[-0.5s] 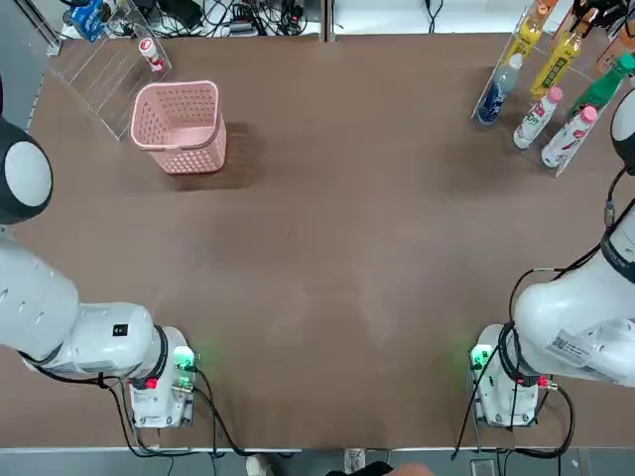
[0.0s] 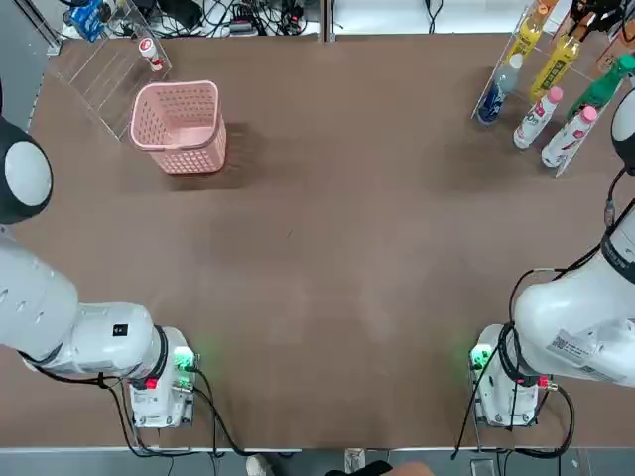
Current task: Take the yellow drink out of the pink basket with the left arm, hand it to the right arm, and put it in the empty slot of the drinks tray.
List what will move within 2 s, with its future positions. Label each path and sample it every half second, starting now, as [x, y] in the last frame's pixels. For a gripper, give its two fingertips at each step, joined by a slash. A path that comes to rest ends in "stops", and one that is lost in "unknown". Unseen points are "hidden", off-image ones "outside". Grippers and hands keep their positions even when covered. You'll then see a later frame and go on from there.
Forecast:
right gripper: [570, 30]/[583, 38] [569, 29]/[589, 40] [604, 28]/[615, 36] outside outside

